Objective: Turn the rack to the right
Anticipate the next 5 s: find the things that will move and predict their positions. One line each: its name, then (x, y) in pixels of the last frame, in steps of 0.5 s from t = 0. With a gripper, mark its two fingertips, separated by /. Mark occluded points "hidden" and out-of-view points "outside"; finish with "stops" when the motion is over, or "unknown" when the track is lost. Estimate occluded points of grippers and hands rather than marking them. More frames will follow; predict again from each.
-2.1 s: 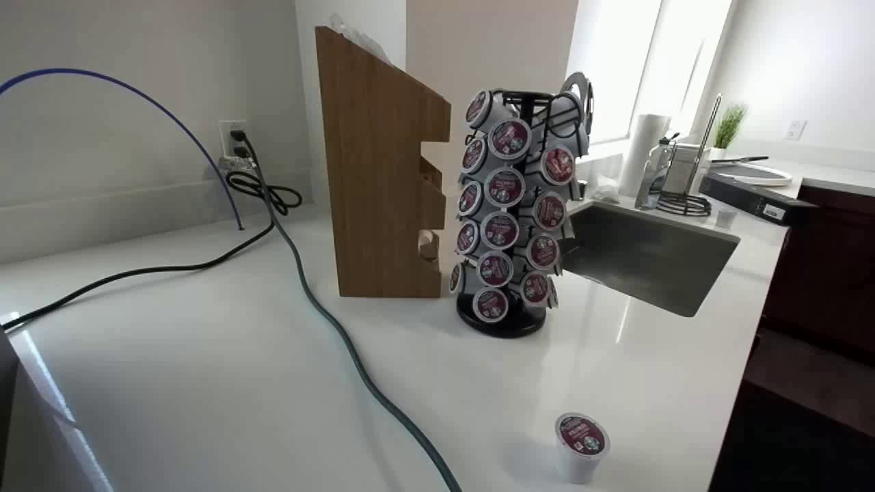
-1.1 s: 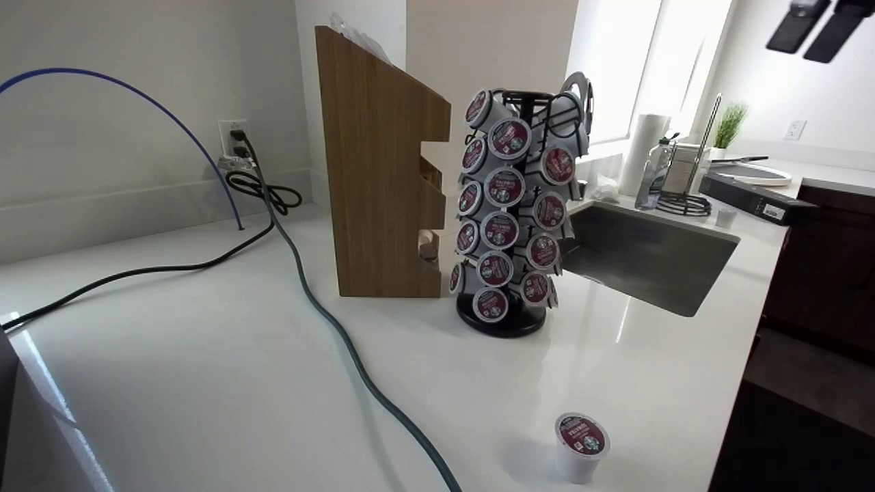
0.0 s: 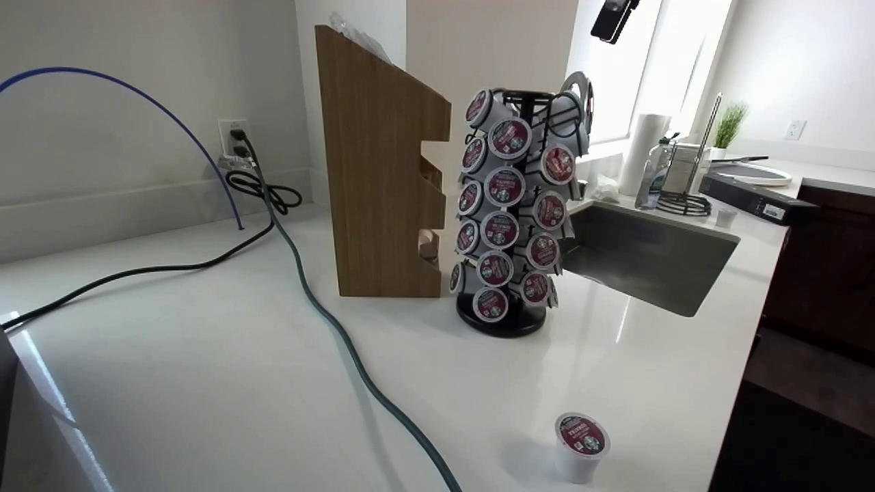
gripper: (607, 44)/(601, 41) (601, 49)/(596, 47) (555, 73)/(555, 72) (537, 84)/(542, 84) (534, 92)/(540, 93) (530, 97)/(538, 98) (529, 101)/(535, 102) (535, 101)/(532, 100) (541, 101)/(522, 93) (548, 101)/(520, 91) (553, 98)/(519, 85)

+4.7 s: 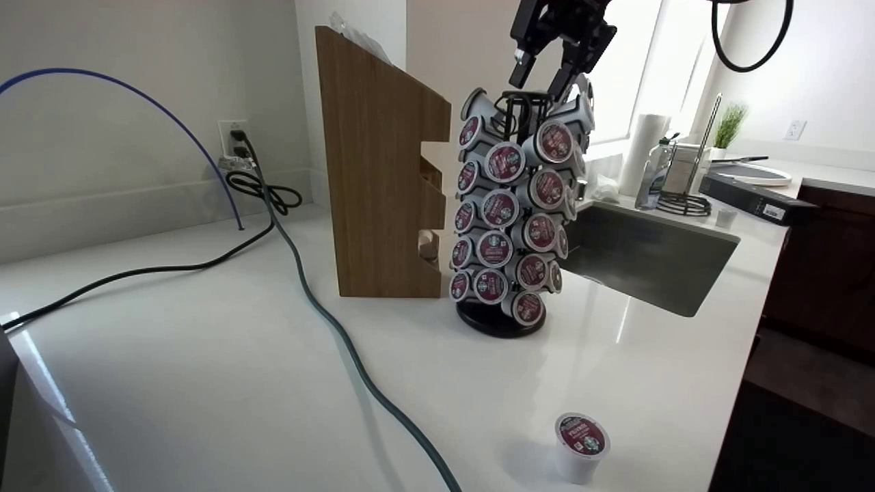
gripper: (551, 100)/(517, 88) (561, 94)/(522, 79) (593, 63)/(536, 36) (609, 35)/(559, 21) (587, 12)/outside (530, 57)/(510, 53) (508, 82)/(507, 82) (512, 87)/(512, 87) stops

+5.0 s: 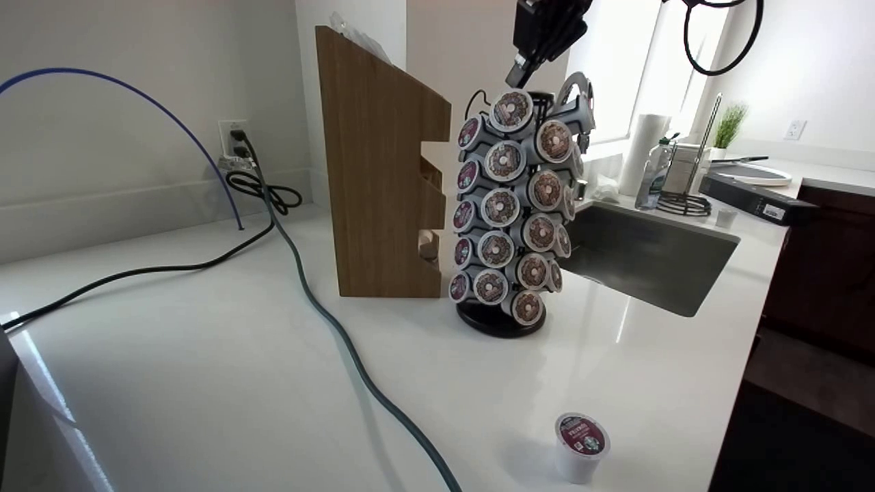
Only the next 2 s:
gripper: (513, 87)/(513, 87) (513, 87)/(513, 87) (531, 33)/(521, 30) (654, 6)/outside outside

